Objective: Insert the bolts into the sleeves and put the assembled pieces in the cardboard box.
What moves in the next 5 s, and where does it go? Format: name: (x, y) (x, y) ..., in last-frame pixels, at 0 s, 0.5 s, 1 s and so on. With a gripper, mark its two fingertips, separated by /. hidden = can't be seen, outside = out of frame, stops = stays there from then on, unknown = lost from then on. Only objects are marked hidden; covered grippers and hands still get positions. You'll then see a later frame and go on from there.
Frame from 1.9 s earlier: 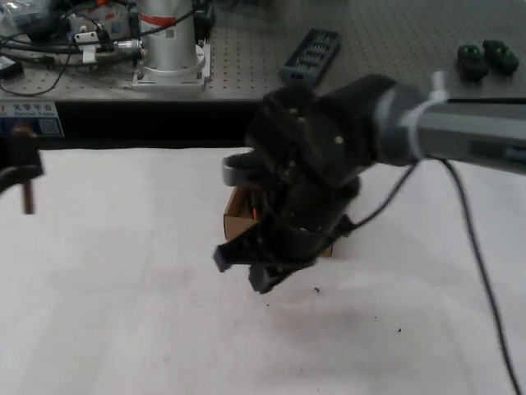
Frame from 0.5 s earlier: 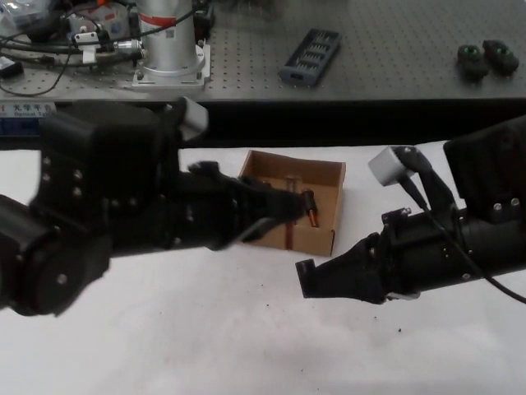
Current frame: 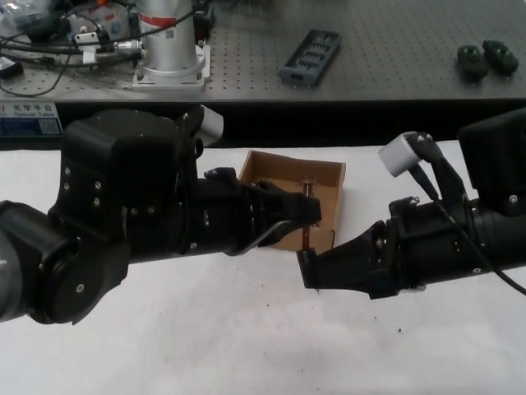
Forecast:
copper bolt: (307, 216) (307, 193) (299, 191) (290, 190) (281, 189) (282, 203) (279, 206) (275, 206) (276, 207) (282, 213) (284, 213)
black sleeve: (309, 268) (315, 295) (307, 286) (298, 276) (290, 266) (289, 266) (289, 267) (288, 267) (288, 267) (287, 266) (287, 257)
robot's left gripper: (303, 219)/(309, 218) (303, 205)/(309, 204) (290, 204)/(295, 202) (262, 174)/(267, 173) (279, 194)/(283, 194) (279, 205)/(284, 204) (277, 202)/(281, 201) (274, 208)/(279, 206) (274, 207)/(279, 206) (281, 218)/(286, 217) (285, 219)/(289, 218)
robot's right gripper: (315, 270)/(319, 268) (321, 299)/(324, 296) (317, 288)/(321, 285) (303, 286)/(307, 282) (296, 268)/(299, 265) (296, 268)/(299, 265) (295, 269)/(298, 266) (296, 268)/(299, 265) (296, 268)/(298, 265) (295, 266)/(297, 263) (293, 259)/(296, 257)

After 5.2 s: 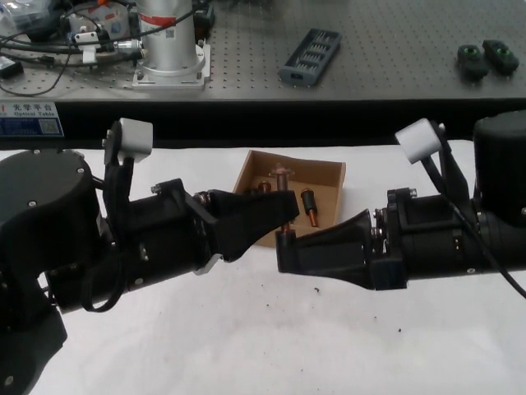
copper bolt: (284, 210) (284, 249) (325, 144) (313, 172) (298, 197) (296, 204) stops
black sleeve: (287, 251) (284, 236) (326, 132) (316, 163) (300, 195) (297, 205) stops
robot's left gripper: (285, 213)/(289, 212) (277, 203)/(300, 207) (194, 105)/(218, 106) (195, 106)/(225, 108) (162, 88)/(194, 87) (184, 123)/(219, 137) (188, 114)/(227, 128) (174, 179)/(191, 185) (131, 239)/(153, 248) (131, 253)/(152, 262) (131, 254)/(152, 262)
robot's right gripper: (291, 252)/(294, 250) (289, 236)/(292, 234) (330, 147)/(333, 147) (296, 159)/(301, 162) (293, 176)/(305, 185) (275, 153)/(289, 165) (381, 140)/(386, 141) (462, 234)/(467, 232) (473, 253)/(481, 251) stops

